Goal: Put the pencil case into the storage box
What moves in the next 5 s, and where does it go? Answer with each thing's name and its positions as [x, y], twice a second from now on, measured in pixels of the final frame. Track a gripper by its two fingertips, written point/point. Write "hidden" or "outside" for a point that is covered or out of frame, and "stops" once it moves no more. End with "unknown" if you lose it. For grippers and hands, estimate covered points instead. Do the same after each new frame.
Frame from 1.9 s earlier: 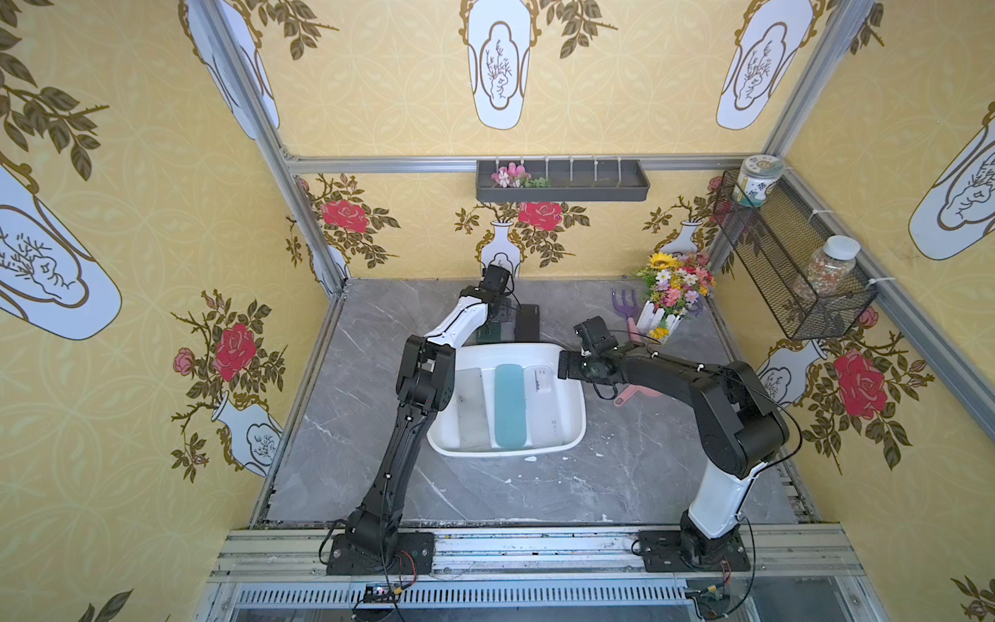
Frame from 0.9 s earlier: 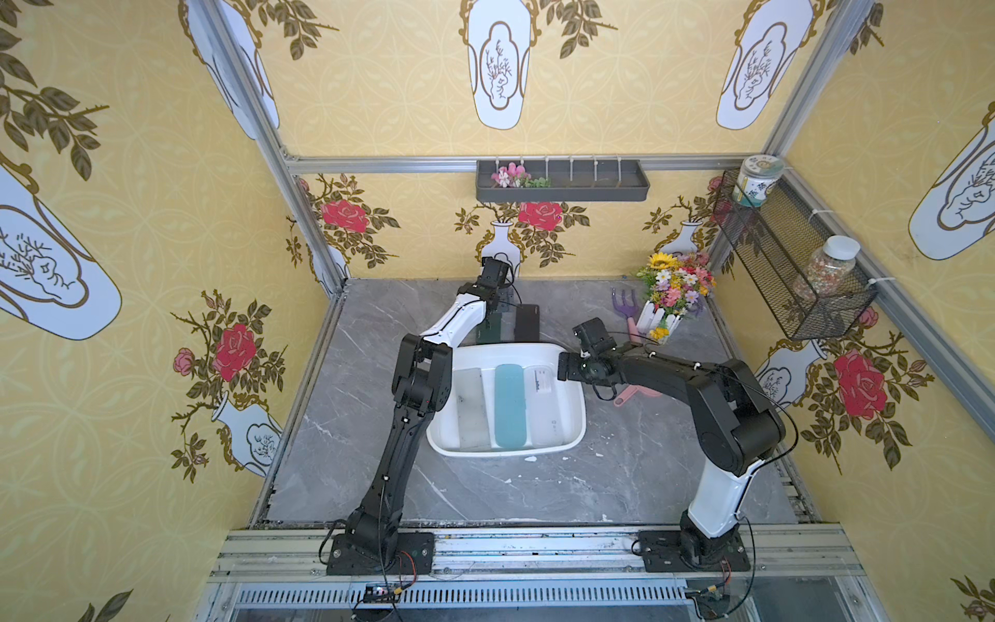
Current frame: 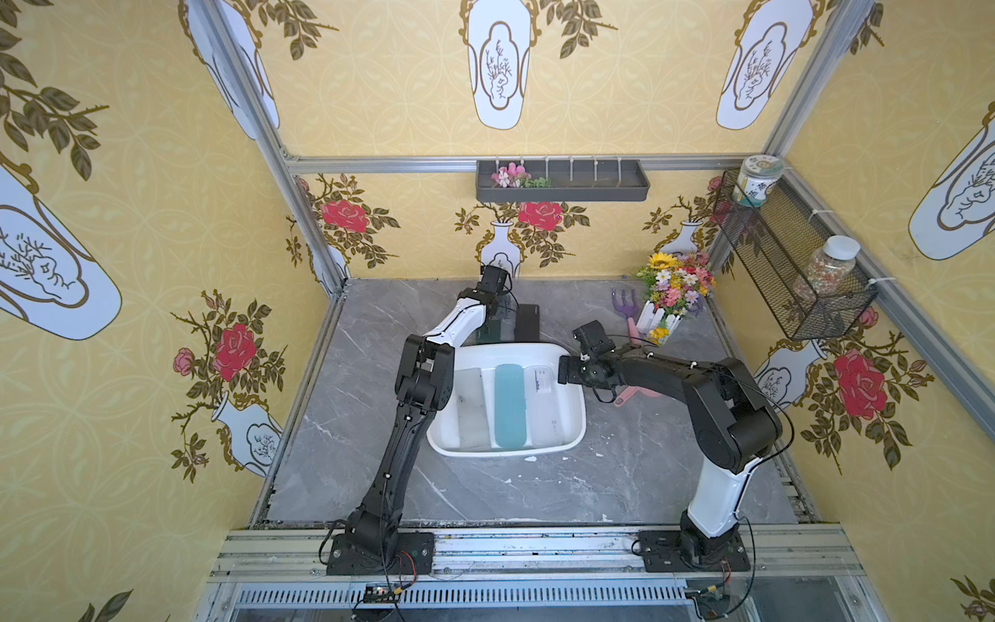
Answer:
dark green pencil case: [488, 323] [488, 323] [488, 320] [488, 308] [484, 301] [476, 318] [470, 358] [466, 386] [467, 396] stops
robot's left gripper: [474, 305]/[500, 306] [477, 308]/[499, 309] [476, 302]/[499, 304] [476, 289]/[499, 290] [470, 277]/[496, 278] [464, 300]/[490, 302] [459, 344]/[487, 346] [453, 383]/[482, 383] stops
robot's right gripper: [559, 374]/[592, 378] [559, 374]/[592, 378] [559, 372]/[591, 377] [559, 372]/[591, 377] [562, 369]/[594, 374] [565, 372]/[599, 377] [551, 381]/[586, 383] [545, 388]/[580, 388] stops

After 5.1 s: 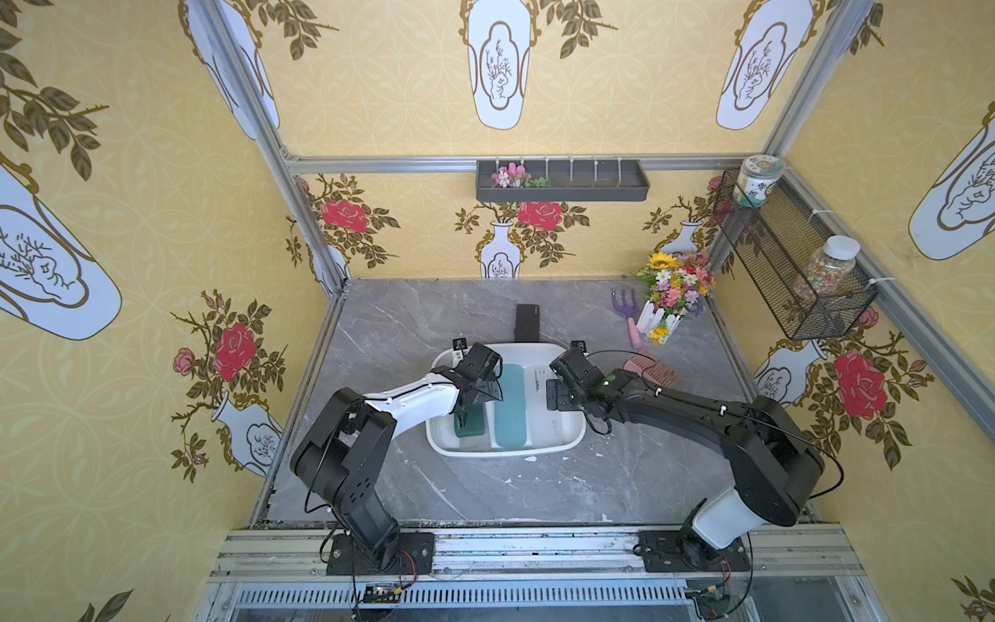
black pencil case: [527, 325] [527, 325] [527, 325] [527, 325] [527, 325] [527, 325] [529, 326] [540, 331] [569, 341] [578, 346] [587, 351]
robot's left gripper: [449, 386]/[486, 384] [447, 373]/[485, 371] [429, 367]/[469, 364] [418, 371]/[457, 368] stops
robot's right gripper: [550, 394]/[586, 393] [544, 357]/[580, 355] [547, 332]/[581, 331] [527, 326]/[557, 324] [514, 324]/[542, 320] [506, 315]/[535, 310] [512, 319]/[541, 312] [525, 321]/[554, 315] [559, 326]/[589, 322] [567, 329]/[597, 326] [574, 339]/[606, 337]

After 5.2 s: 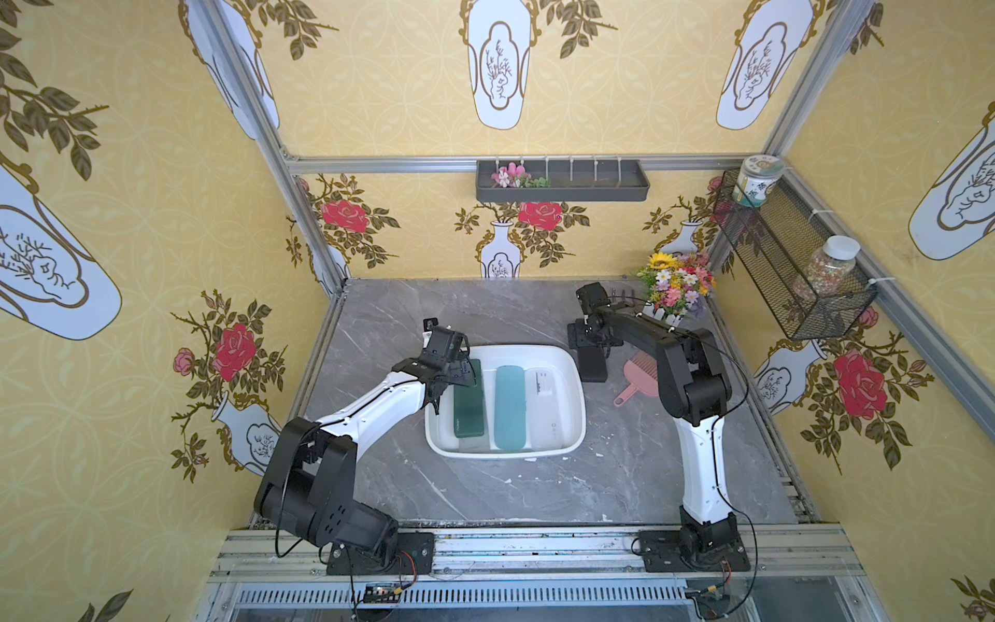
black pencil case: [589, 353] [593, 354] [599, 358] [604, 359] [594, 360] [568, 371] [548, 386] [531, 396] [519, 397] stops
robot's right gripper: [573, 342]/[605, 340] [578, 346]/[603, 345] [583, 350]/[608, 349] [587, 350]/[612, 350] [583, 342]/[609, 341] [550, 354]/[578, 351] [528, 377]/[557, 374] [511, 388]/[539, 385] [496, 387]/[529, 385] [502, 375]/[539, 372] [547, 365]/[585, 364]

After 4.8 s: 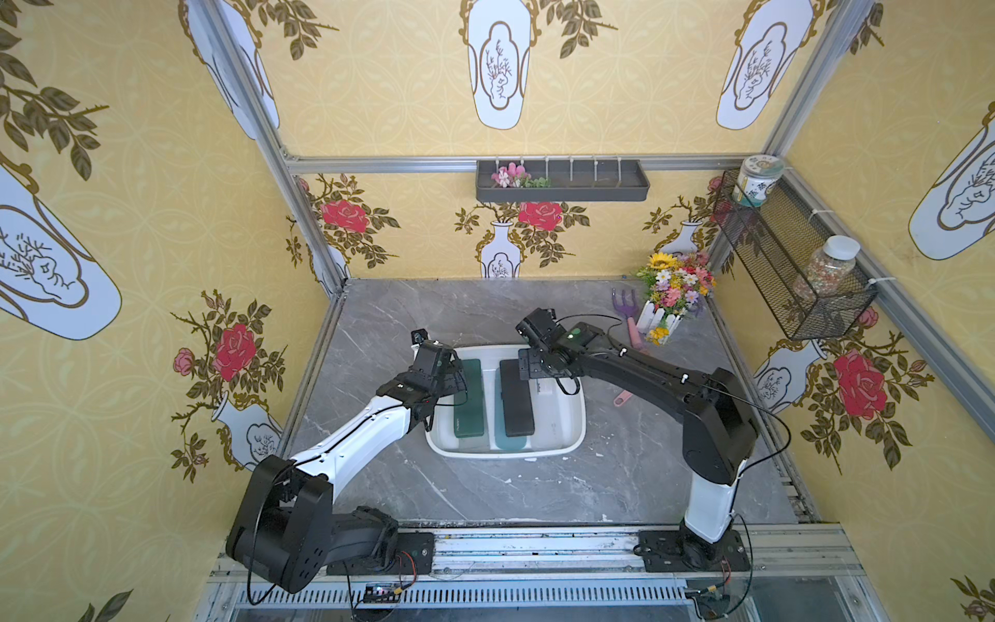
purple garden fork with pink handle: [628, 314] [628, 314] [628, 314] [628, 314] [628, 314] [628, 314] [628, 314] [628, 314] [628, 314] [626, 310] [616, 297]
robot's left gripper: [417, 374]/[455, 369] [412, 376]/[451, 370] [413, 385]/[448, 379] [384, 386]/[425, 377] [374, 391]/[415, 385] [360, 382]/[401, 373] [367, 372]/[407, 368] stops
robot's right gripper: [527, 367]/[565, 365] [566, 366]/[604, 367] [574, 375]/[608, 376] [627, 362]/[665, 368] [636, 367]/[674, 371] [637, 374]/[674, 376] [635, 373]/[673, 375] [636, 372]/[674, 374] [637, 372]/[674, 373] [621, 354]/[657, 352] [580, 367]/[605, 354]

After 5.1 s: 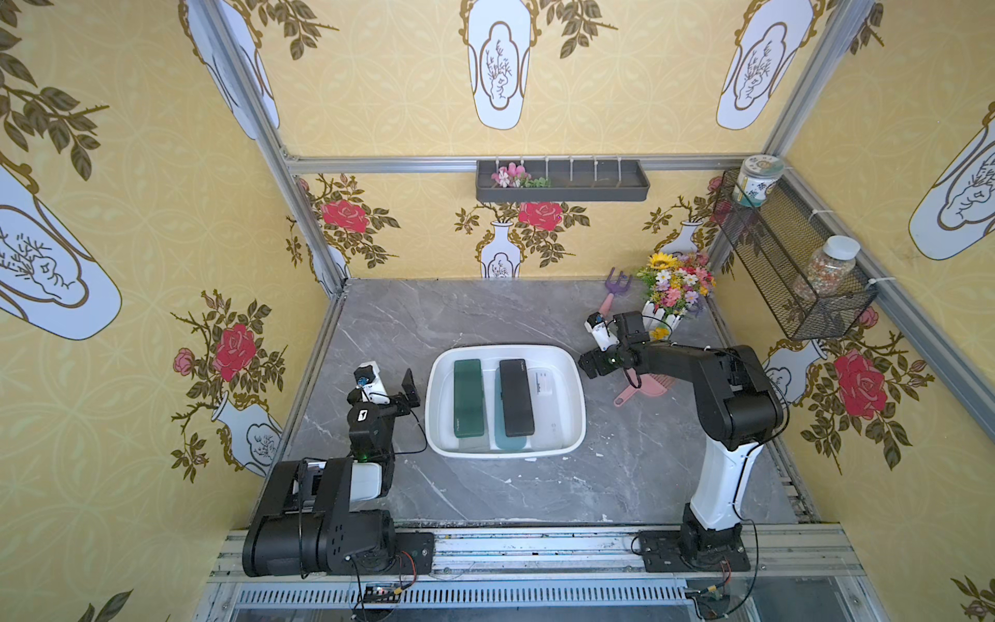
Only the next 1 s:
robot's right gripper: [580, 367]/[605, 354] [597, 384]/[624, 374] [631, 386]/[667, 384]

